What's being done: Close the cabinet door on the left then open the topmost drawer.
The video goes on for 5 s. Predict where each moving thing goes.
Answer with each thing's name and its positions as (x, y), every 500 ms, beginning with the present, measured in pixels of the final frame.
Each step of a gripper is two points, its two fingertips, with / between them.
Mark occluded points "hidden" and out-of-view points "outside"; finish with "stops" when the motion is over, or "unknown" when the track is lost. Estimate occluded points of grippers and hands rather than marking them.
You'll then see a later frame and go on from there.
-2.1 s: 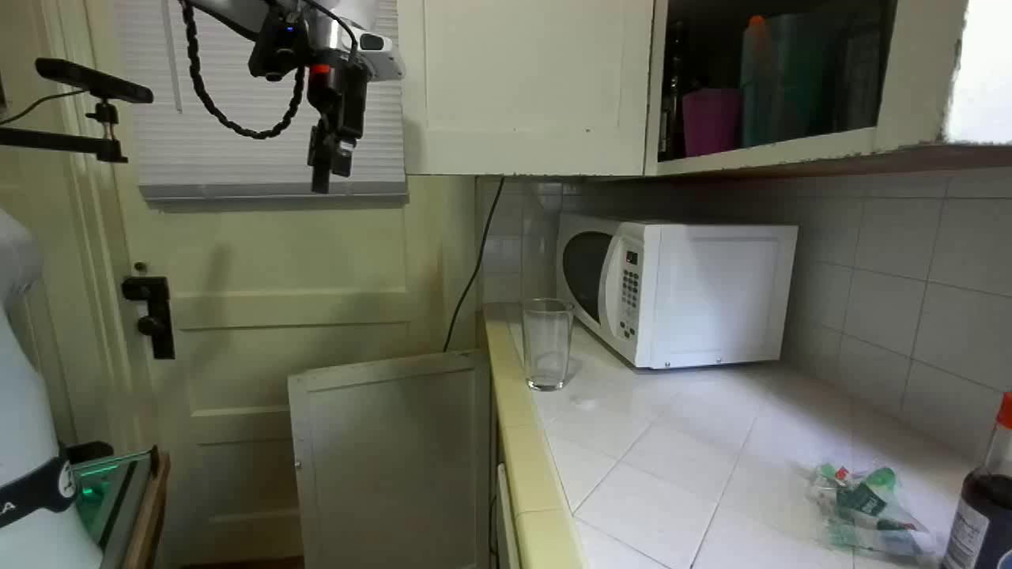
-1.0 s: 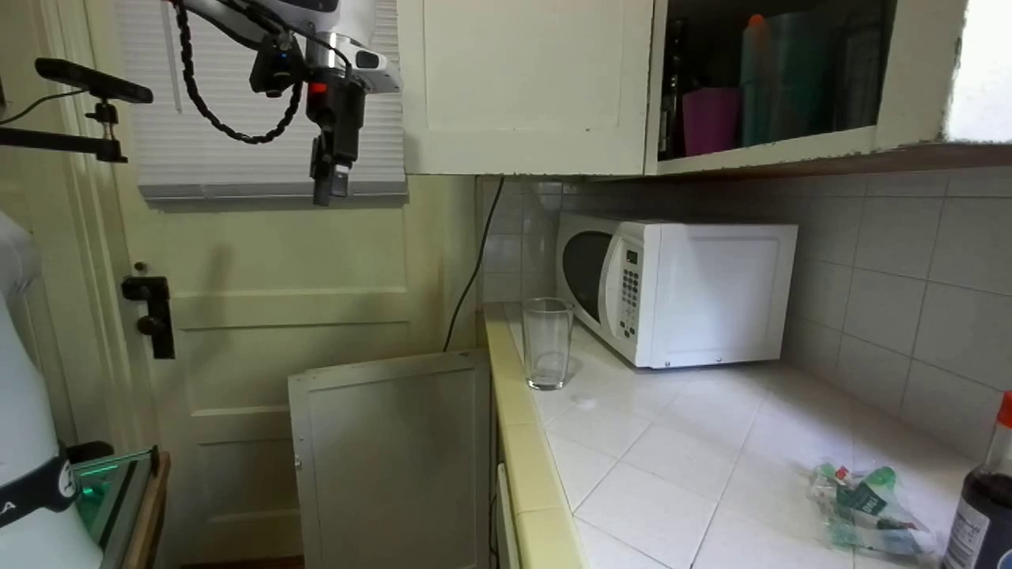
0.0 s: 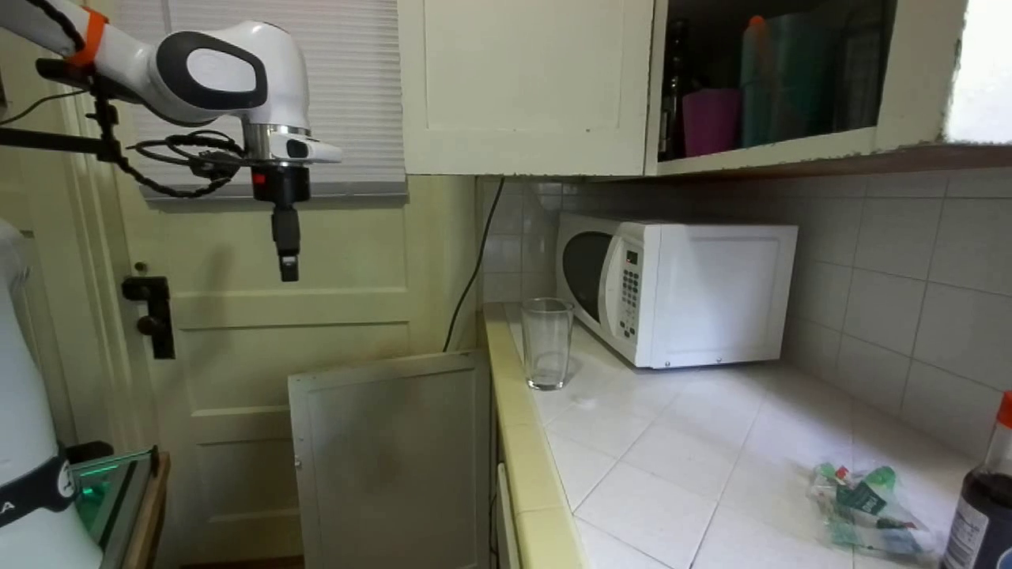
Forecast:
gripper: (293, 283)/(289, 274) (295, 268)/(287, 276) (296, 270)/(292, 277) (279, 290)/(294, 290) (322, 305)/(331, 298) (338, 324)/(338, 318) (321, 337)/(319, 337) (322, 345)/(320, 347) (329, 351)/(327, 353) (333, 369)/(328, 371) (340, 376)/(335, 386)

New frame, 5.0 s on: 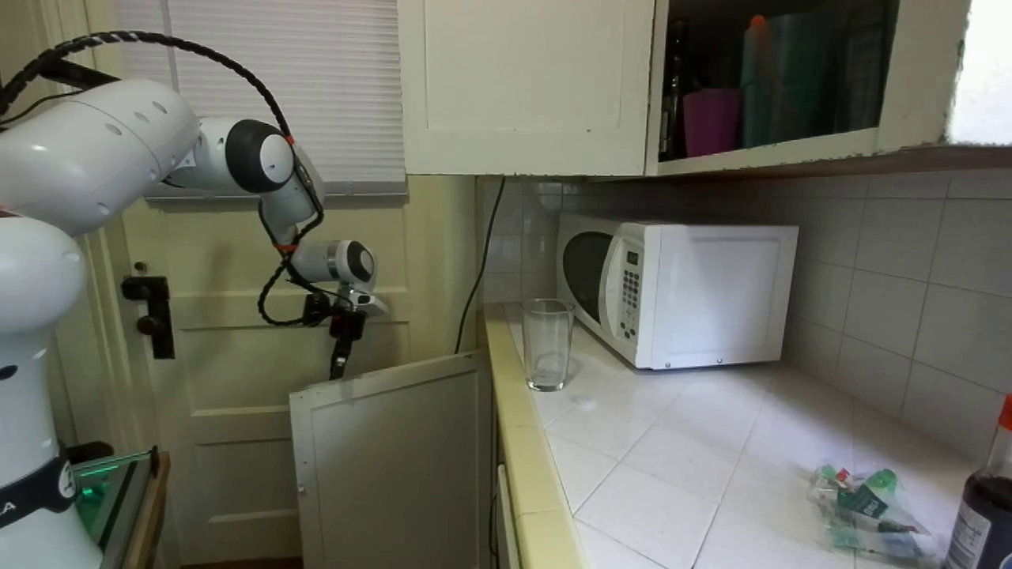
cream panelled cabinet door: (395, 485) (407, 490) (422, 493) stops
gripper: (340, 376)/(335, 386) (346, 391)/(350, 413) (356, 394)/(376, 417) (355, 399)/(379, 418) (329, 379)/(347, 386) (324, 380)/(343, 380) (330, 386)/(354, 385) (347, 423)/(379, 417) (345, 440)/(379, 430) (349, 441)/(381, 429) (358, 451)/(388, 436)

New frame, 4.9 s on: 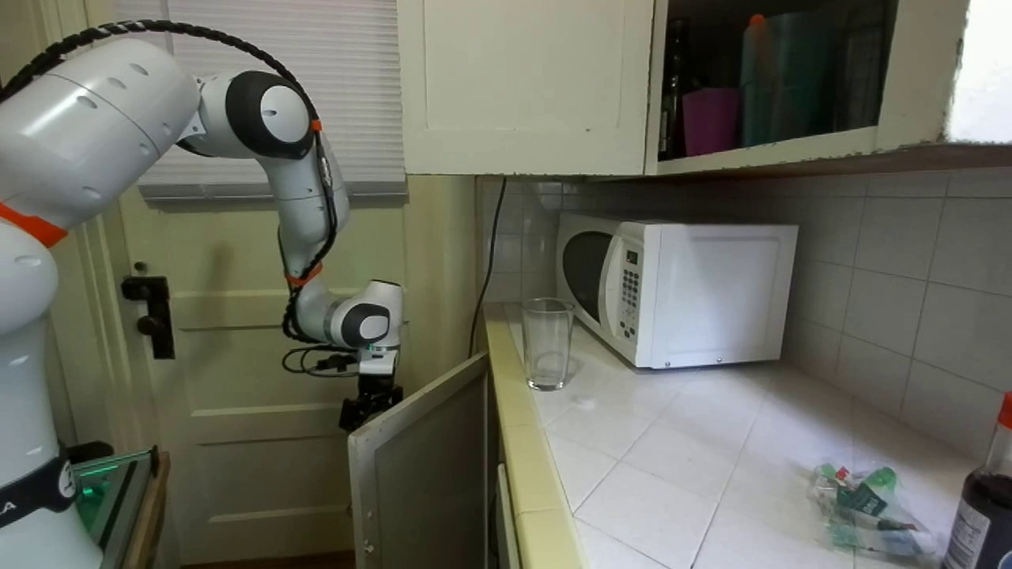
cream panelled cabinet door: (425, 495) (431, 496) (446, 496) (465, 495) (484, 493) stops
gripper: (355, 444)/(386, 431) (378, 470)/(405, 453) (410, 474)/(434, 456) (452, 503)/(478, 482) (442, 522)/(464, 503) (397, 550)/(415, 529) outside/(368, 551) outside outside outside outside

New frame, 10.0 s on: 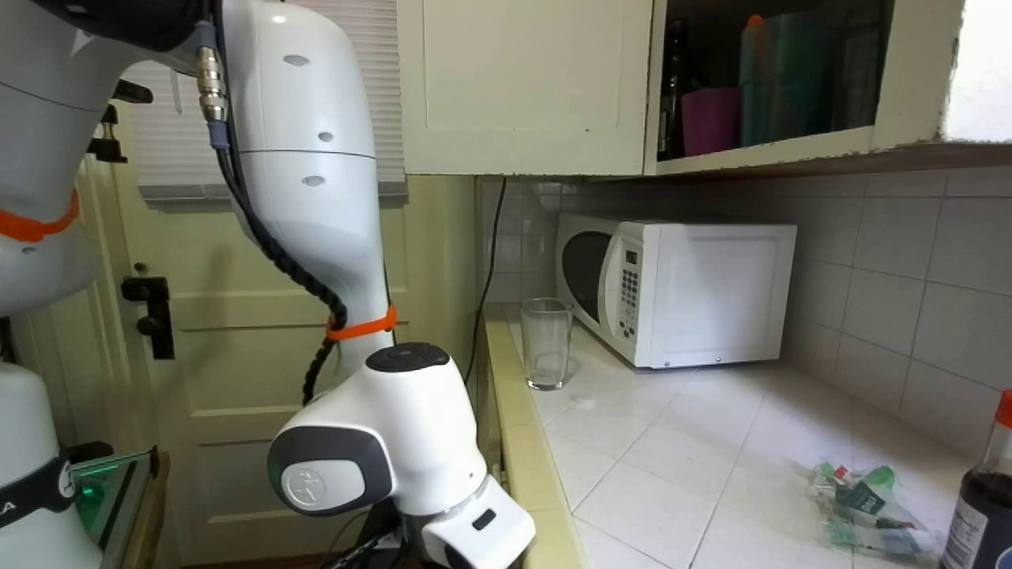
cream wooden drawer: (509, 525) (500, 525) (500, 525) (500, 525) (500, 525) (500, 525) (500, 525) (500, 525) (499, 525) (497, 526) (485, 526)

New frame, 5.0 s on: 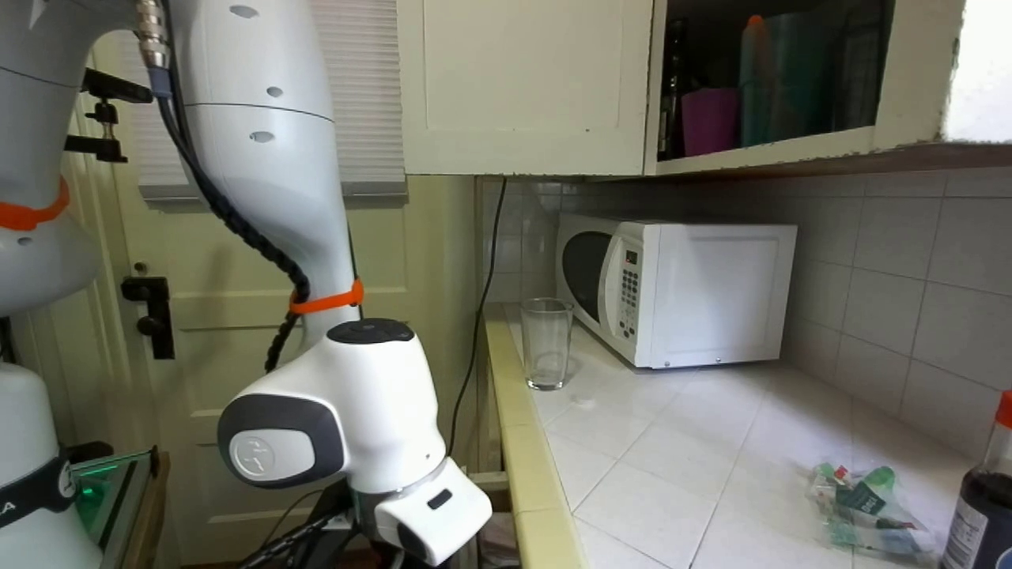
gripper: outside outside outside outside outside outside/(382, 566) outside outside/(405, 553) (485, 545)/(397, 535) (454, 556)/(363, 561) (481, 544)/(403, 554)

